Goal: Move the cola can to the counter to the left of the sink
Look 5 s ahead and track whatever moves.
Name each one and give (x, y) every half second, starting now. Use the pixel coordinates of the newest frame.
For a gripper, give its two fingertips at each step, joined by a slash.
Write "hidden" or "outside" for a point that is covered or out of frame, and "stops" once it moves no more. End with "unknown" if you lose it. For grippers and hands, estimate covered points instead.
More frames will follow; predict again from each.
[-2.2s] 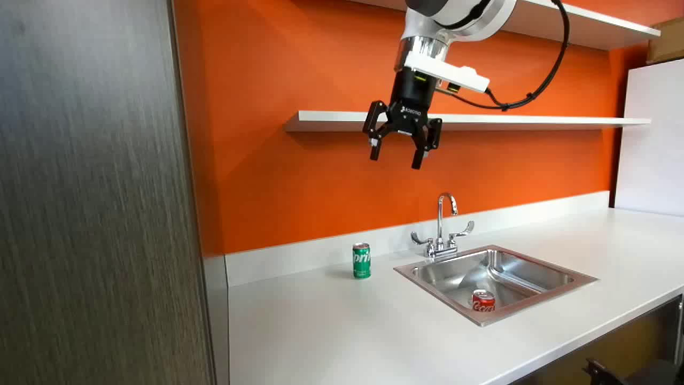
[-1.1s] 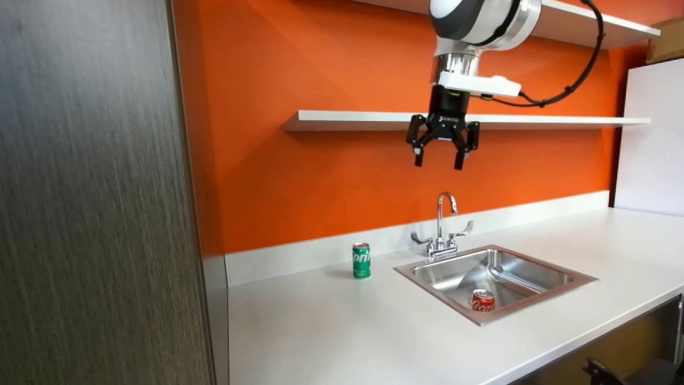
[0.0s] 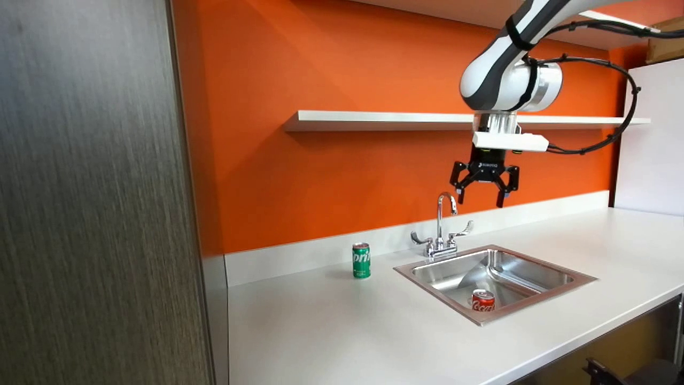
gripper: (498, 206)/(463, 204) (506, 225)/(471, 222) (512, 243)/(477, 241) (515, 257)/(480, 255) (525, 272)/(489, 269) (526, 283)/(491, 280) (516, 281)/(482, 278) (497, 284)/(465, 282) (490, 289)/(458, 288) (493, 293)/(461, 292) (496, 294)/(464, 294)

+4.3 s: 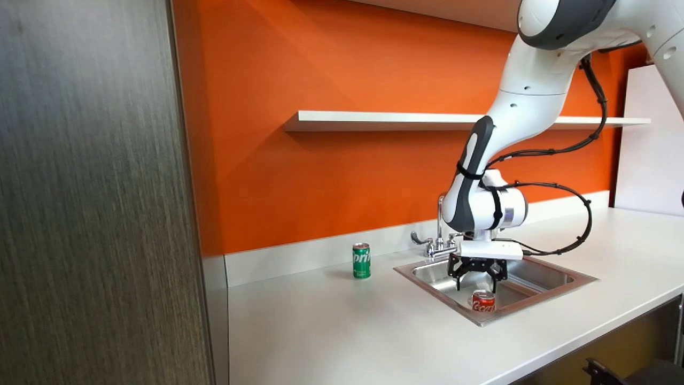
red cola can: (483, 309) (483, 309) (483, 309) (483, 309) (483, 309) (483, 309) (483, 309) (482, 305) (478, 287) (464, 270) (443, 266)
gripper: (491, 291)/(459, 290) (494, 294)/(462, 293) (499, 295)/(466, 295) (502, 299)/(469, 298) (503, 300)/(470, 299) (503, 302)/(471, 302) (496, 304)/(474, 304) (493, 299)/(471, 299) (490, 280)/(468, 281) (476, 261)/(455, 262) (453, 255)/(432, 257)

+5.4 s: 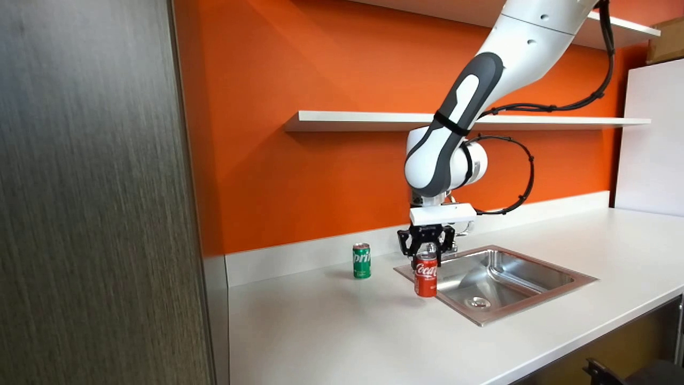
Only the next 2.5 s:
red cola can: (425, 275) (423, 282) (421, 290) stops
gripper: (436, 265)/(415, 268) (428, 277)/(406, 281) (430, 283)/(408, 288) (435, 279)/(404, 286) (427, 260)/(395, 267) (430, 242)/(395, 248)

